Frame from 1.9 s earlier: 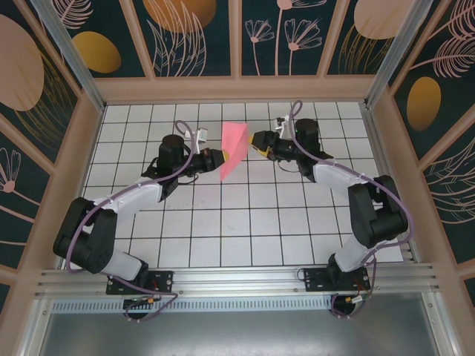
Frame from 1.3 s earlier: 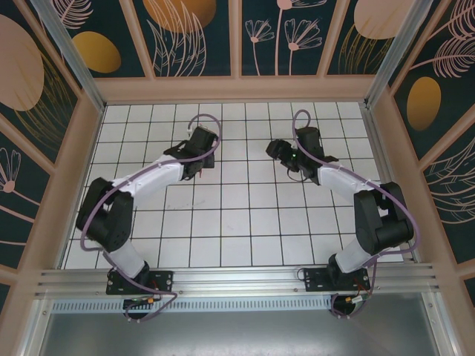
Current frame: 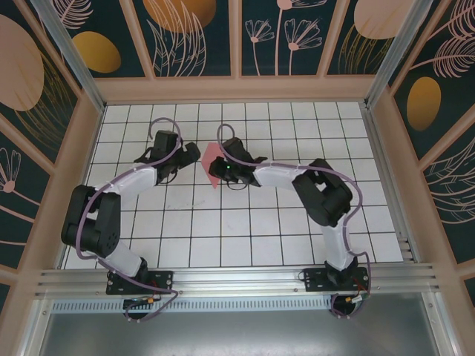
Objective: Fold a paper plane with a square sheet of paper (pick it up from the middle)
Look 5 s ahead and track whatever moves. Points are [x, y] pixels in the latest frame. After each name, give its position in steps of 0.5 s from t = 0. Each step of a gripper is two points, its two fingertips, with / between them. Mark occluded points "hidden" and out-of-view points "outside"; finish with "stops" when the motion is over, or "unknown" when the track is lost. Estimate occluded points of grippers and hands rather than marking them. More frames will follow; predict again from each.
pink paper sheet: [215, 162] [215, 163] [240, 175] stops
robot's left gripper: [173, 162]/[194, 152] [170, 165]/[190, 154] [176, 166]/[195, 155] [185, 168]/[202, 158] [197, 170]/[210, 158] [212, 180]/[225, 168] [224, 179]/[234, 170] [228, 181]/[237, 173] [232, 182]/[236, 178] [235, 181]/[235, 181] [235, 179]/[235, 179]
robot's right gripper: [212, 170]/[216, 171] [210, 176]/[213, 176] [239, 190]/[242, 190] [241, 181]/[247, 183] [245, 184]/[250, 187] [248, 184]/[251, 187] [249, 184]/[252, 188] [250, 184]/[253, 187] [250, 184]/[253, 188] [247, 182]/[253, 186] [241, 182]/[253, 179]

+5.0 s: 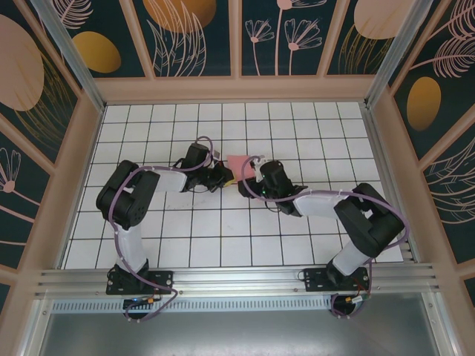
pink paper sheet: [242, 174] [240, 173] [238, 173] [237, 174] [237, 175] [237, 175] [237, 176] [237, 177] [237, 179] stops
robot's left gripper: [235, 179]/[235, 179] [236, 175]/[236, 175] [235, 177]/[237, 175] [230, 175]/[235, 169] [231, 174]/[234, 171] [232, 174]/[234, 172] [226, 169]/[231, 163] [217, 172]/[225, 164] [218, 171]/[225, 164] [222, 177]/[228, 170] [223, 178]/[229, 173]
robot's right gripper: [241, 182]/[253, 179] [242, 189]/[252, 183] [246, 185]/[248, 183] [248, 187]/[249, 185] [246, 189]/[248, 187] [241, 186]/[246, 182] [241, 186]/[241, 185] [242, 186]/[243, 186] [240, 183]/[240, 183] [236, 183]/[236, 183] [235, 187]/[235, 187]

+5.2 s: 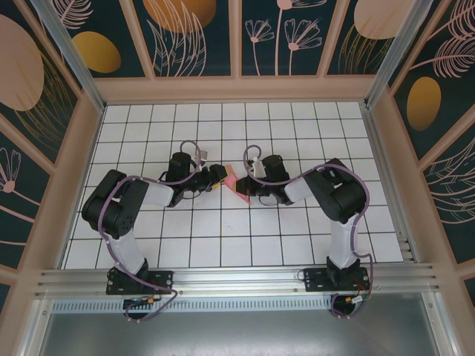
robot's left gripper: [223, 179]/[229, 173] [227, 182]/[232, 177] [228, 180]/[232, 176] [227, 181]/[231, 177] [227, 185]/[230, 182] [228, 184]/[231, 181] [228, 184]/[230, 181] [227, 184]/[229, 182] [228, 184]/[230, 182] [228, 184]/[232, 181] [232, 185]/[235, 182]

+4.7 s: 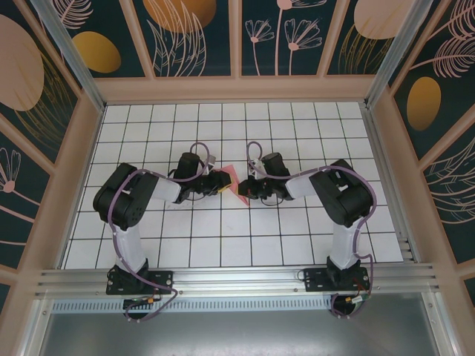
robot's right gripper: [237, 192]/[237, 192] [237, 192]/[237, 192] [238, 194]/[241, 195] [240, 195]/[240, 195] [240, 196]/[241, 196] [243, 195]/[243, 195] [242, 195]/[242, 195] [242, 195]/[242, 195] [242, 195]/[243, 196] [244, 198]/[244, 198] [247, 200]/[248, 200]

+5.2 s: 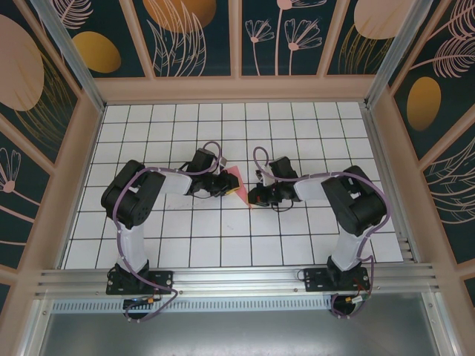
robot's left gripper: [236, 188]/[239, 186] [236, 188]/[239, 186] [236, 188]/[239, 186] [236, 188]/[239, 186] [236, 188]/[239, 186] [236, 189]/[239, 186] [236, 189]/[239, 186] [236, 189]/[240, 187] [236, 189]/[240, 187] [236, 181]/[240, 179] [246, 191]/[249, 190]
robot's right gripper: [247, 201]/[247, 201] [244, 191]/[246, 191] [241, 200]/[241, 200] [243, 199]/[244, 199] [247, 202]/[247, 202] [249, 202]/[249, 202] [252, 204]/[252, 204] [255, 208]/[255, 208] [256, 209]/[256, 209] [254, 208]/[255, 209] [252, 207]/[253, 207]

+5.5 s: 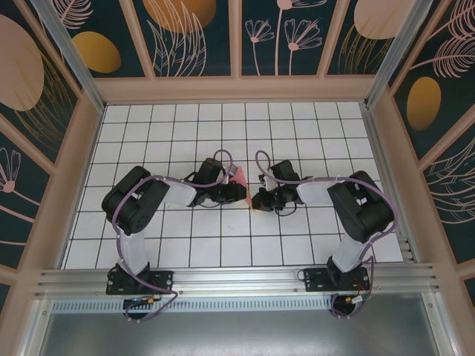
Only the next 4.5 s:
robot's left gripper: [245, 197]/[248, 196] [244, 196]/[248, 195] [237, 186]/[241, 184] [229, 175]/[235, 172] [220, 168]/[225, 165] [211, 161]/[216, 159] [233, 177]/[236, 176] stops
robot's right gripper: [252, 207]/[252, 207] [252, 207]/[252, 207] [252, 208]/[252, 208] [252, 208]/[252, 208] [252, 208]/[252, 208] [251, 207]/[252, 207] [248, 202]/[248, 202] [247, 201]/[248, 201] [237, 184]/[237, 184] [236, 188]/[237, 188]

